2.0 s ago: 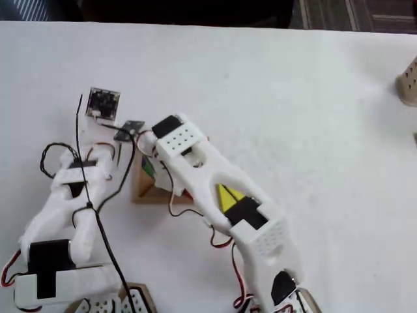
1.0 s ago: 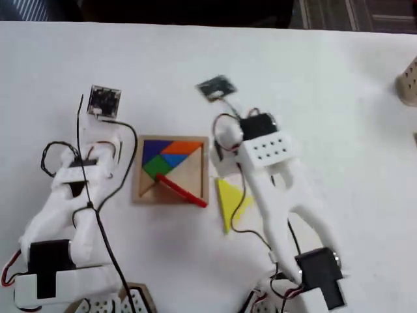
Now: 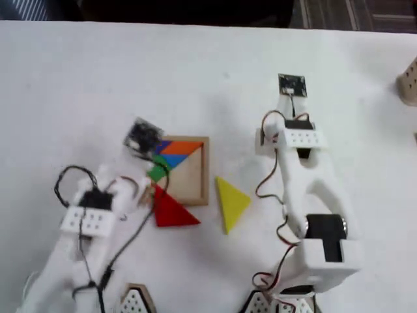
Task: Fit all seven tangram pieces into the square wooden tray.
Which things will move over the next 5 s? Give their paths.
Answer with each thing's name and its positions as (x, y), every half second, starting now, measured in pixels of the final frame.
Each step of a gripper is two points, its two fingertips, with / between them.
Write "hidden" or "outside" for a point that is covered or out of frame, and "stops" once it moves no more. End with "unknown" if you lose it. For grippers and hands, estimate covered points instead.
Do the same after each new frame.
large red triangle: (171, 211) (171, 211) (171, 211) (171, 211) (171, 211) (171, 211) (170, 208) (170, 197) (173, 182) (177, 175) (178, 174)
left gripper: (132, 184)/(138, 188) (162, 206)/(167, 211) (163, 209)/(168, 214) (164, 212)/(169, 217) (161, 224)/(166, 230) (163, 229)/(168, 234) (162, 222)/(167, 228) (159, 210)/(165, 215) (160, 196)/(166, 200) (165, 188)/(171, 193) (167, 187)/(173, 191)

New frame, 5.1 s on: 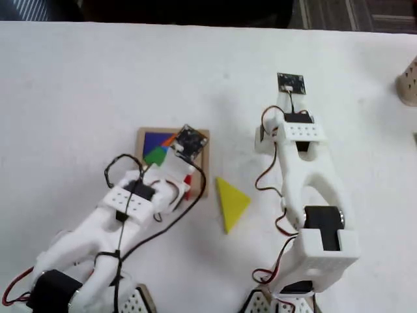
square wooden tangram tray: (172, 162) (172, 162) (173, 161) (173, 160) (173, 160) (173, 160) (173, 160) (173, 160) (173, 160) (176, 159) (193, 153)
large red triangle: (179, 173) (184, 168) (189, 163) (195, 158) (195, 158) (195, 158) (195, 158) (195, 158) (195, 158) (196, 155) (207, 139)
left gripper: (167, 186)/(173, 191) (171, 180)/(177, 184) (174, 173)/(180, 177) (177, 166)/(184, 170) (182, 159)/(189, 163) (152, 160)/(159, 162) (158, 167)/(166, 170) (114, 149)/(122, 149) (96, 143)/(104, 142) stops
right gripper: (266, 151)/(274, 151) (266, 151)/(274, 151) (266, 151)/(274, 151) (266, 151)/(274, 151) (266, 151)/(274, 151) (263, 158)/(270, 158) (253, 181)/(261, 180) (236, 180)/(244, 177) (198, 192)/(205, 187) (193, 181)/(200, 177) (218, 160)/(225, 157)

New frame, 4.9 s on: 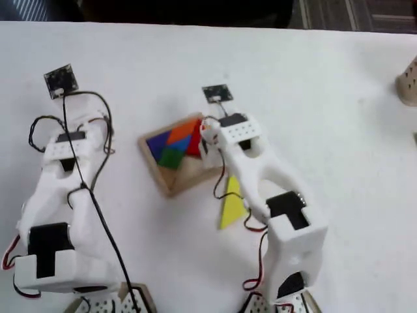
square wooden tangram tray: (185, 154) (223, 147) (241, 143) (255, 139) stops
large red triangle: (202, 142) (229, 128) (246, 123) (259, 120) stops
large yellow triangle: (233, 204) (246, 205) stops
left gripper: (94, 142)/(102, 140) (94, 142)/(102, 140) (101, 141)/(109, 141) (110, 141)/(118, 141) (124, 140)/(132, 142) (165, 172)/(171, 175) (224, 210)/(229, 216) (239, 216)/(244, 223) (239, 207)/(251, 220) (239, 196)/(259, 216) (241, 188)/(265, 212)
right gripper: (209, 166)/(216, 162) (254, 136)/(262, 135) (270, 131)/(277, 131) (283, 131)/(290, 132) (285, 149)/(292, 151) (303, 176)/(310, 179) (317, 188)/(325, 191) stops

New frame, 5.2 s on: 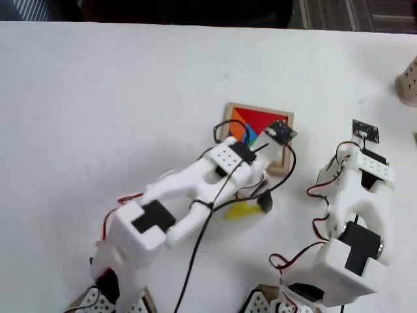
square wooden tangram tray: (255, 139) (255, 139) (255, 139) (255, 139) (255, 138) (255, 133) (257, 120) (258, 119) stops
large red triangle: (259, 120) (259, 120) (259, 120) (259, 120) (259, 119) (259, 115) (258, 103) stops
large yellow triangle: (248, 203) (250, 201) (246, 201) (243, 201) (243, 200) (251, 199) hidden hidden (297, 156) (299, 156) hidden
left gripper: (242, 185)/(267, 210) (251, 182)/(269, 208) (246, 183)/(265, 212) (243, 184)/(263, 215) (244, 186)/(255, 217) (247, 193)/(255, 212) (255, 187)/(260, 193) (270, 174)/(275, 181) (285, 162)/(290, 168) (299, 159)/(304, 165) (296, 158)/(302, 164)

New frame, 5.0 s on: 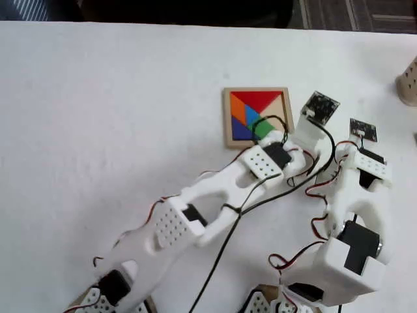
large yellow triangle: hidden hidden hidden (296, 156) (296, 156) (296, 156) (296, 156) (272, 174) (255, 184) (239, 195) (216, 201)
left gripper: (296, 158)/(302, 164) (295, 160)/(300, 166) (254, 159)/(260, 165) (213, 159)/(219, 164) (139, 182)/(147, 185) (104, 179)/(112, 178) (102, 171)/(109, 171) (101, 170)/(109, 169) stops
right gripper: (317, 190)/(324, 193) (317, 190)/(324, 193) (316, 189)/(323, 192) (314, 188)/(321, 191) (311, 183)/(319, 186) (313, 143)/(320, 146) (308, 130)/(315, 133) (287, 152)/(294, 154) (273, 172)/(281, 173) (255, 196)/(263, 194) (227, 203)/(235, 200)

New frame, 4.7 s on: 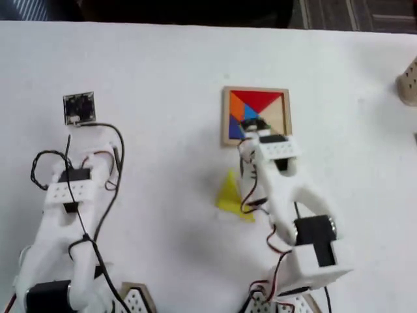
square wooden tangram tray: (257, 117) (257, 117) (257, 117) (257, 117) (256, 118) (247, 121) (234, 131) (229, 148) (228, 172) stops
large red triangle: (257, 100) (257, 100) (257, 100) (257, 100) (256, 100) (250, 104) (237, 112) (230, 128) (228, 152) stops
large yellow triangle: (233, 198) (206, 202) (188, 203) (188, 203) (188, 203) (188, 203) (188, 203) (185, 212) (180, 234) stops
left gripper: (100, 168)/(108, 167) (100, 168)/(108, 167) (100, 168)/(108, 167) (100, 169)/(108, 168) (100, 169)/(108, 168) (100, 169)/(108, 168) (100, 169)/(108, 168) (101, 170)/(109, 169) (107, 175)/(117, 175) (131, 198)/(158, 203) (153, 219)/(193, 229)
right gripper: (250, 203)/(257, 202) (217, 205)/(224, 201) (218, 188)/(225, 184) (264, 138)/(271, 138) (272, 121)/(280, 121) (270, 122)/(278, 122) (257, 131)/(265, 130) (253, 148)/(261, 147) (251, 173)/(259, 172) stops

